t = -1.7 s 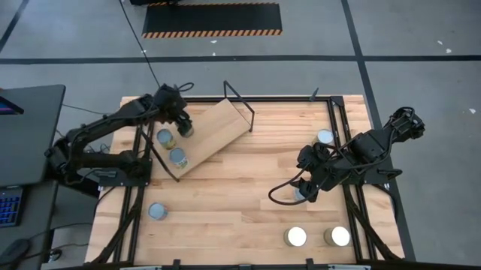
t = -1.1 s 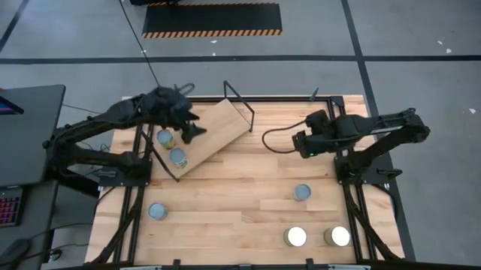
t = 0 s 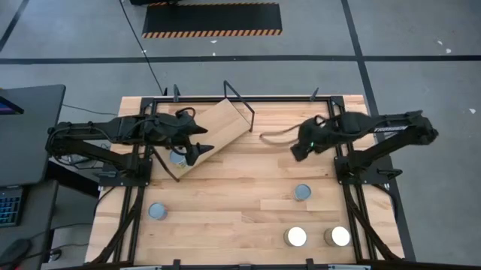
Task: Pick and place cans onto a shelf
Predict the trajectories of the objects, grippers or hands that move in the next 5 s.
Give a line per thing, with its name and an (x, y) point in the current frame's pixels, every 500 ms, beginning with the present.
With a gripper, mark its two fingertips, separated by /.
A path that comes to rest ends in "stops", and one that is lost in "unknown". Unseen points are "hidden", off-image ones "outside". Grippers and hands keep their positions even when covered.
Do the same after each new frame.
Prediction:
tall yellow-green can: (295, 237) (295, 237) (295, 237) (295, 237) (295, 237) (295, 237) (295, 237) (293, 236) (290, 233) hidden (223, 180)
robot's left gripper: (208, 131)/(214, 147) (205, 139)/(210, 156) (205, 143)/(209, 161) (206, 141)/(210, 159) (206, 146)/(210, 163) (205, 147)/(209, 164) (205, 147)/(209, 164) (205, 146)/(209, 164) (205, 149)/(207, 166) (185, 133)/(186, 152) (183, 127)/(186, 146)
robot's right gripper: (294, 154)/(308, 147) (308, 227)/(319, 212) (336, 257)/(341, 236) (342, 259)/(344, 237) (304, 243)/(297, 220) (307, 243)/(291, 225) (309, 242)/(289, 231) (302, 246)/(284, 236) (266, 214)/(255, 200) (226, 187)/(222, 172) (223, 191)/(218, 173)

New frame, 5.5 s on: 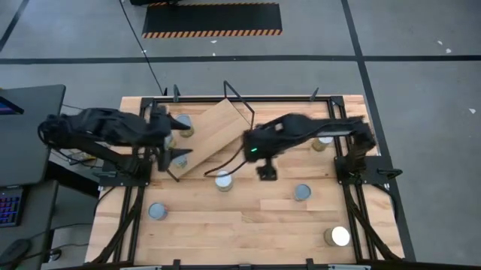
tall yellow-green can: (224, 181) (224, 181) (224, 181) (224, 181) (224, 181) (224, 181) (224, 181) (225, 181) (226, 177) (215, 159) (200, 140)
robot's left gripper: (191, 129)/(194, 150) (218, 139)/(222, 160) (224, 132)/(228, 143) (216, 148)/(223, 165) (212, 165)/(217, 185) (220, 168)/(222, 188) (219, 168)/(221, 188) (226, 170)/(228, 189) (227, 173)/(231, 190) (219, 149)/(224, 164) (197, 133)/(203, 145)
robot's right gripper: (258, 170)/(256, 150) (289, 136)/(295, 115) (307, 123)/(314, 102) (297, 141)/(303, 121) (291, 142)/(297, 123) (288, 142)/(296, 123) (288, 145)/(296, 127) stops

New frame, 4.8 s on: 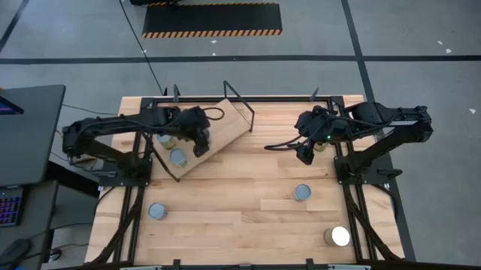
robot's left gripper: (202, 130)/(209, 143) (199, 134)/(204, 147) (198, 134)/(204, 148) (199, 135)/(205, 149) (198, 135)/(204, 149) (195, 132)/(204, 145) (212, 132)/(220, 145) (206, 137)/(210, 154) (204, 147)/(207, 165) stops
robot's right gripper: (288, 146)/(295, 128) (285, 144)/(293, 127) (282, 141)/(291, 125) (282, 142)/(290, 125) (282, 142)/(290, 125) (283, 144)/(290, 127) (283, 176)/(282, 155) (293, 200)/(290, 182) (304, 201)/(299, 182) (309, 204)/(303, 187) (282, 195)/(277, 181)

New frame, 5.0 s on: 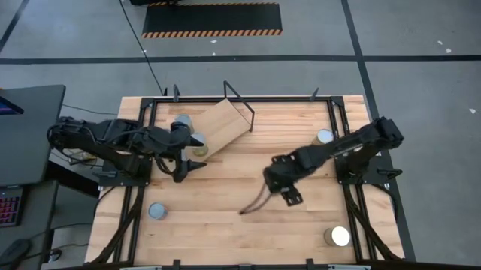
short red-labelled can: hidden hidden hidden hidden (222, 129) (223, 129) (223, 128) (222, 128) hidden (218, 121) (221, 116)
robot's left gripper: (203, 145)/(206, 164) (186, 129)/(189, 148) (181, 120)/(186, 138) (173, 105)/(183, 120) (172, 100)/(183, 115) stops
robot's right gripper: (282, 195)/(277, 181) (249, 175)/(242, 161) (230, 150)/(227, 137) (224, 138)/(228, 127) (223, 137)/(227, 126) (220, 136)/(223, 121) (231, 136)/(232, 121) (229, 134)/(230, 129) (221, 133)/(221, 132) (227, 121)/(227, 120) (234, 110)/(234, 110)

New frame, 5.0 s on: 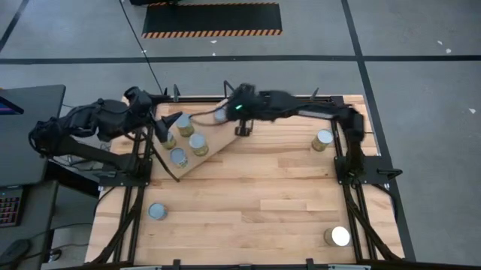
short red-labelled can: (221, 116) (221, 117) (220, 118) hidden hidden (211, 116) (210, 117) hidden (213, 118) (213, 118) hidden
robot's left gripper: (171, 97)/(183, 112) (201, 97)/(213, 108) (224, 114)/(225, 114) (221, 119)/(221, 119) (208, 117)/(208, 117) (216, 111)/(216, 111) (210, 120)/(210, 120) (206, 116)/(206, 116) (214, 111)/(214, 111) (222, 112)/(222, 112) (214, 122)/(214, 122)
robot's right gripper: (234, 110)/(234, 110) (279, 78)/(279, 78) (288, 77)/(288, 77) (286, 81)/(286, 80) (285, 82)/(285, 82) stops

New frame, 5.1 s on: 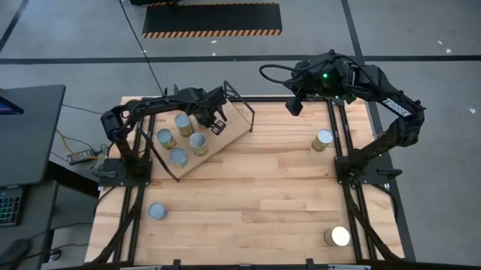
short red-labelled can: hidden (204, 120) (204, 120) (212, 119) (213, 121) (210, 123) (200, 128) (200, 127) (199, 126) hidden (214, 125)
robot's left gripper: (210, 123)/(211, 124) (203, 114)/(203, 114) (203, 115)/(203, 115) (215, 115)/(215, 115) (222, 105)/(222, 105) (218, 122)/(218, 122) (211, 124)/(211, 124) (196, 122)/(196, 122) (196, 124)/(196, 124) (213, 120)/(213, 120) (224, 121)/(224, 121)

